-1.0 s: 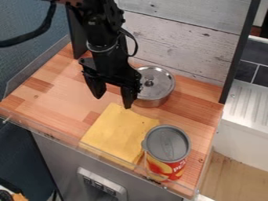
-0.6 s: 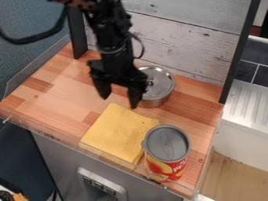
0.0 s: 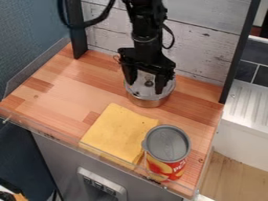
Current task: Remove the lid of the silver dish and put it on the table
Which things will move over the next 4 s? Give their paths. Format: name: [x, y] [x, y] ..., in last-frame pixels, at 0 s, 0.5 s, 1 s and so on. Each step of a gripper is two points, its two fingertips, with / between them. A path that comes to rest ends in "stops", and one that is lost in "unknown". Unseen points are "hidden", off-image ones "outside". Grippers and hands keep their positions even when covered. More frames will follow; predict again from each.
silver lid: [149, 83] [149, 83] [149, 83] [142, 83] [135, 91] [128, 108] [120, 125] [117, 132] [118, 132]
black robot gripper: [131, 84]/[158, 94] [136, 83]/[160, 90] [142, 81]/[154, 85] [136, 83]/[145, 86] [130, 91]/[137, 93] [123, 108]/[130, 111] [116, 126]/[123, 128] [112, 133]/[124, 136] [112, 133]/[126, 136]

